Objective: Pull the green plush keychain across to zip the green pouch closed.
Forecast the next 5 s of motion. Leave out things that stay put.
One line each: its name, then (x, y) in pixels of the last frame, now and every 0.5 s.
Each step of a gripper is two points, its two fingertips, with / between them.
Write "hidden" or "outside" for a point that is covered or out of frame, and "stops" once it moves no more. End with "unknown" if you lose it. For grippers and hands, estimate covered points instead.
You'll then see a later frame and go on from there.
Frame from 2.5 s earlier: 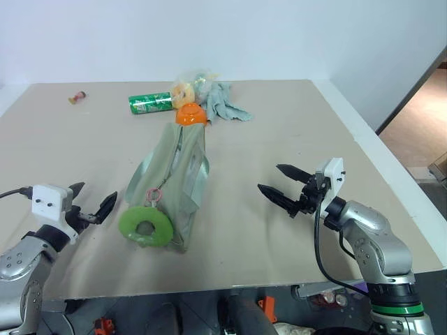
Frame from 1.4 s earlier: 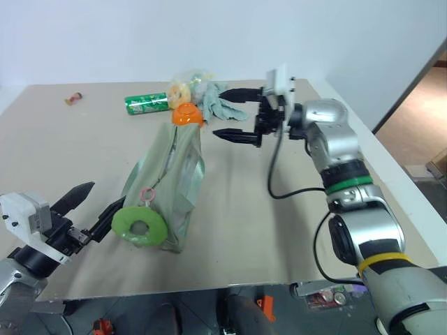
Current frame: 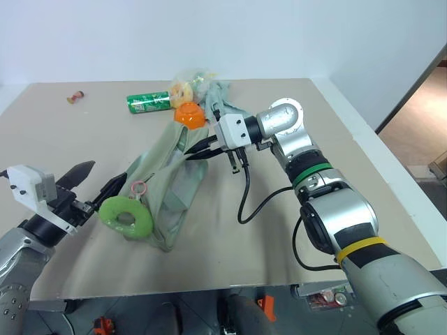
green zip pouch: (166, 184) (169, 175) (180, 171) (188, 174) (196, 177) (199, 180) (198, 181) (204, 175) (213, 167) (212, 171) (212, 171)
green plush ring keychain: (126, 216) (133, 185) (137, 165) (136, 168) (134, 171) (133, 185) (129, 186) (137, 171) (147, 153) (152, 149) (150, 149)
left gripper: (96, 161)/(128, 173) (95, 160)/(122, 175) (96, 160)/(124, 176) (97, 165)/(123, 184) (98, 170)/(122, 192) (105, 163)/(131, 187) (123, 152)/(147, 179) (121, 150)/(146, 175) (118, 147)/(142, 170) (115, 141)/(140, 160) (120, 137)/(148, 152)
right gripper: (184, 153)/(186, 159) (201, 141)/(200, 148) (214, 136)/(212, 143) (214, 142)/(212, 148) (214, 148)/(212, 154) (223, 124)/(219, 161) (247, 128)/(243, 160) (250, 137)/(247, 158) (262, 141)/(256, 149) (265, 164)/(258, 172) (262, 162)/(256, 169)

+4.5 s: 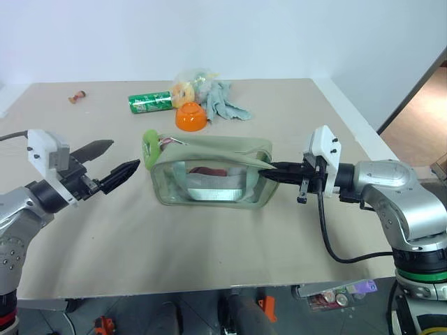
green plush ring keychain: (152, 149) (150, 149) (154, 147) (153, 142) (159, 114) (201, 131) (198, 140) (195, 140) (195, 138) (195, 137) (189, 127)
left gripper: (115, 141)/(140, 160) (120, 137)/(148, 152) (138, 135)/(155, 149) (147, 136)/(150, 140) (152, 104)/(155, 108) (198, 117)/(200, 122) (196, 110)/(208, 135) (139, 123)/(159, 154) (149, 145)/(171, 172) (168, 156)/(170, 160) (168, 155)/(171, 158)
right gripper: (265, 164)/(258, 172) (262, 162)/(256, 169) (263, 161)/(256, 168) (263, 161)/(256, 168) (263, 161)/(257, 168) (263, 161)/(257, 167) (263, 161)/(257, 167) (262, 161)/(256, 168) (262, 161)/(256, 167) (263, 161)/(256, 167) (288, 103)/(275, 130)

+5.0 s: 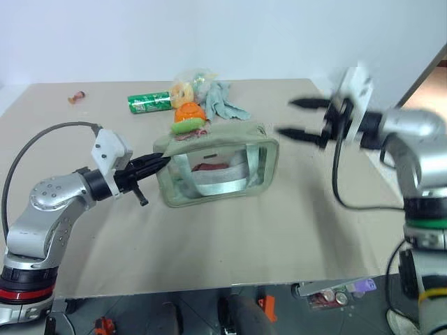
green zip pouch: (216, 164) (223, 169) (223, 170) (221, 170) (221, 170) (221, 170) (221, 170) (221, 166) (223, 165) (226, 164) (231, 167)
green plush ring keychain: (189, 127) hidden hidden hidden hidden hidden hidden (198, 125) (215, 123) (254, 119) (287, 142)
left gripper: (168, 155)/(171, 158) (175, 161)/(180, 165) (175, 163)/(179, 167) (174, 162)/(177, 165) (175, 162)/(178, 165) (175, 161)/(179, 165) (175, 161)/(179, 164) (174, 156)/(177, 159) (175, 154)/(179, 158) (179, 155)/(182, 159) (183, 158)/(186, 161)
right gripper: (288, 103)/(275, 130) (212, 92)/(205, 122) (209, 106)/(205, 135) (206, 112)/(203, 141) (200, 115)/(198, 143) (196, 126)/(195, 135) (195, 129)/(194, 133) (205, 114)/(204, 118) (231, 108)/(230, 112) (277, 105)/(275, 109) (306, 128)/(304, 132)

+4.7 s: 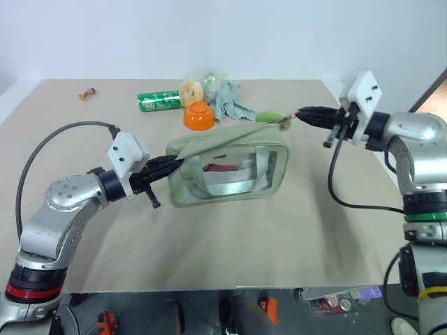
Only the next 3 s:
green zip pouch: (228, 164) (233, 170) (236, 173) (238, 173) (242, 174) stops
green plush ring keychain: (273, 121) (296, 156) (310, 174) (317, 168) (320, 173) (307, 187) (300, 192)
left gripper: (181, 156)/(184, 160) (184, 159)/(188, 162) (186, 160)/(189, 165) (187, 162)/(191, 166) (190, 162)/(193, 166) (171, 152)/(183, 163) (147, 137)/(171, 158)
right gripper: (298, 110)/(295, 114) (311, 140)/(309, 144) (320, 156)/(317, 159) (326, 152)/(323, 155) (327, 159)/(325, 162) (325, 166)/(315, 178) (341, 156)/(318, 179)

